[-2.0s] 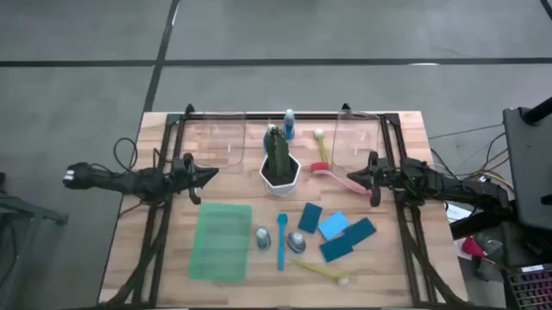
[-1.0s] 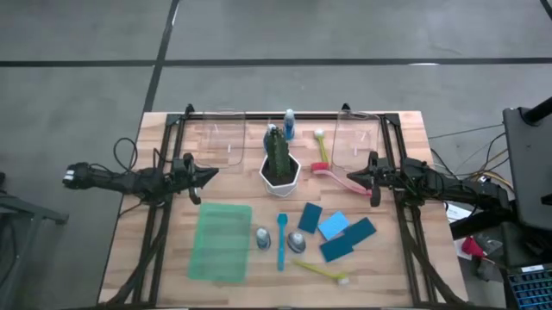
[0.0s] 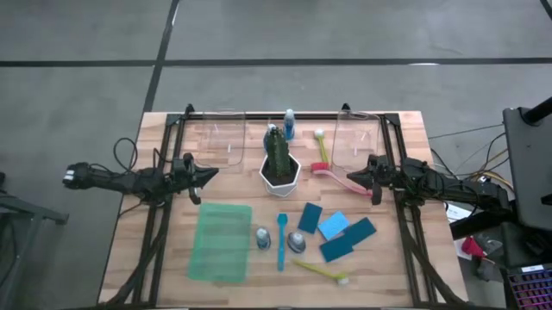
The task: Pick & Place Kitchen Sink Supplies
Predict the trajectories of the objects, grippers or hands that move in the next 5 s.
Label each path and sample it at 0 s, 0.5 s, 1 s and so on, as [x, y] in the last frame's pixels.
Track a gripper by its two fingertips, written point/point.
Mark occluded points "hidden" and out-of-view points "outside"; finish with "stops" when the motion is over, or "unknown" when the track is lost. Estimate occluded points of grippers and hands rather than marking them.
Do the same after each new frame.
blue scouring sponge: [360, 232] [360, 232] [360, 232] [360, 232] [360, 232] [360, 232] [360, 232] [359, 232] [355, 230] [350, 216] [345, 201]
robot's right gripper: [346, 176]/[346, 176] [347, 174]/[347, 174] [356, 164]/[356, 164] [364, 207]/[364, 207] [361, 231]/[366, 229] [368, 229]/[377, 225] [368, 229]/[375, 225] [367, 229]/[370, 227] [367, 229]/[367, 229] [369, 218]/[369, 218] [358, 200]/[358, 200]

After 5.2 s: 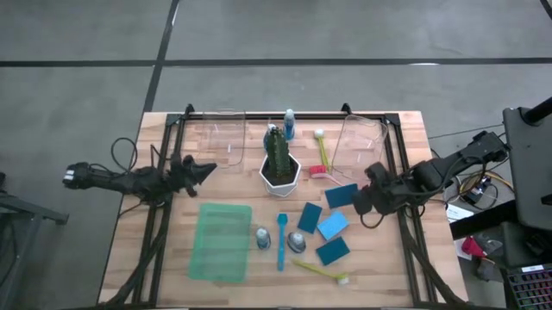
blue scouring sponge: [342, 195] [327, 177] [311, 158] [296, 139] [276, 132] [270, 128] [267, 132] [264, 136] [263, 144] [267, 161] [269, 162]
robot's left gripper: [218, 167]/[218, 167] [212, 159]/[212, 159] [200, 142]/[195, 143] [216, 134]/[215, 142] [241, 130]/[241, 140] [249, 135]/[249, 145] [249, 135]/[250, 144] [249, 138]/[250, 139] [247, 146]/[247, 147] [251, 160]/[251, 161] [252, 161]/[252, 162]
robot's right gripper: [355, 195]/[356, 195] [344, 184]/[344, 184] [329, 167]/[329, 167] [311, 141]/[311, 141] [293, 131]/[293, 131] [289, 130]/[289, 130] [285, 134]/[285, 134] [281, 143]/[281, 142] [294, 167]/[295, 160] [296, 167]/[298, 155] [285, 166]/[287, 154]

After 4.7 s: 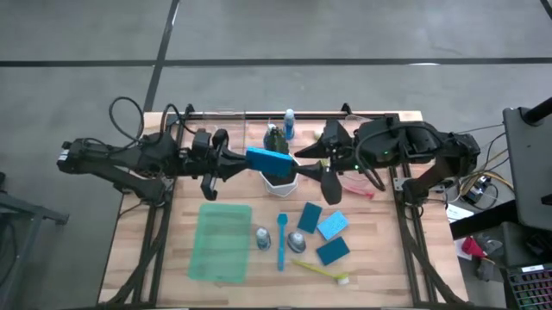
blue scouring sponge: [269, 162] [268, 161] [268, 158] [273, 150] [284, 136] [290, 132] [265, 167] [230, 196] [213, 218] [213, 227] [216, 226]
robot's left gripper: [252, 161]/[252, 162] [252, 161]/[252, 162] [250, 155]/[250, 156] [245, 146]/[245, 148] [242, 143]/[242, 145] [232, 138]/[231, 139] [200, 123]/[198, 124] [182, 122]/[181, 123] [174, 123]/[172, 124] stops
robot's right gripper: [293, 169]/[294, 156] [283, 167]/[285, 155] [284, 163]/[284, 161] [289, 154]/[289, 154] [303, 140]/[303, 140] [307, 139]/[307, 139] [279, 172]/[279, 172] [245, 199]/[245, 199] [225, 220]/[225, 220] [224, 231]/[225, 231] [229, 228]/[229, 228]

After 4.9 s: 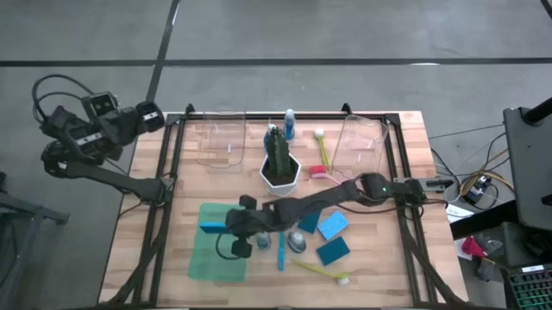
blue scouring sponge: [216, 227] [216, 219] [219, 215] [223, 216] stops
robot's left gripper: [170, 122]/[168, 123] [169, 121]/[167, 122] [169, 121]/[167, 122] [169, 121]/[167, 122] [169, 121]/[167, 122] [169, 121]/[167, 122] [169, 121]/[167, 122] [170, 122]/[167, 122] [174, 123]/[172, 124] [187, 128]/[185, 129] [214, 140]/[212, 141]
robot's right gripper: [228, 229]/[228, 229] [228, 224]/[228, 224] [229, 217]/[229, 217] [235, 218]/[235, 218] [236, 220]/[237, 219] [237, 223]/[237, 218] [231, 223]/[232, 215] [227, 218]/[228, 210] [248, 217]/[248, 211] [300, 238]/[300, 238] [340, 257]/[340, 256]

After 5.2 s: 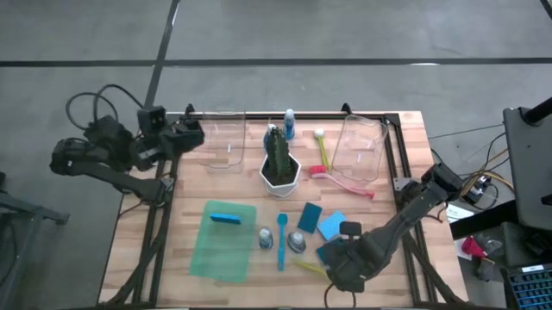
blue scouring sponge: [333, 251] [333, 251] [333, 251] [333, 249] [333, 231] [326, 194] [307, 183] [284, 185] [276, 180] [269, 179] [255, 182]
robot's left gripper: [209, 137]/[207, 138] [209, 137]/[208, 138] [210, 135]/[209, 136] [212, 134]/[210, 134] [212, 132]/[210, 133] [233, 145]/[225, 154] [256, 166]/[248, 177] [268, 175]/[259, 185] [269, 179]/[261, 189] [268, 179]/[266, 182] [250, 184]/[249, 185]
robot's right gripper: [343, 262]/[343, 256] [345, 259]/[344, 249] [343, 257]/[342, 251] [345, 256]/[345, 255] [343, 234]/[343, 234] [333, 200]/[333, 200] [311, 202]/[311, 201] [290, 202]/[290, 202] [284, 193]/[284, 193] [283, 189]/[283, 189] [284, 195]/[282, 191]

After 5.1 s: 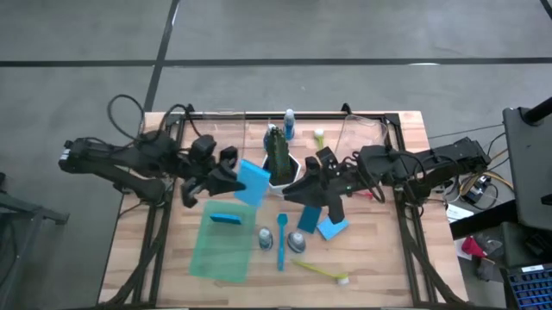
blue scouring sponge: [252, 183] [237, 191] [222, 200] [222, 205] [223, 210] [224, 214] stops
robot's left gripper: [244, 186]/[243, 187] [219, 197]/[218, 198] [216, 197]/[216, 198] [215, 201]/[215, 203] [220, 203]/[220, 205] [219, 207]/[218, 210] stops

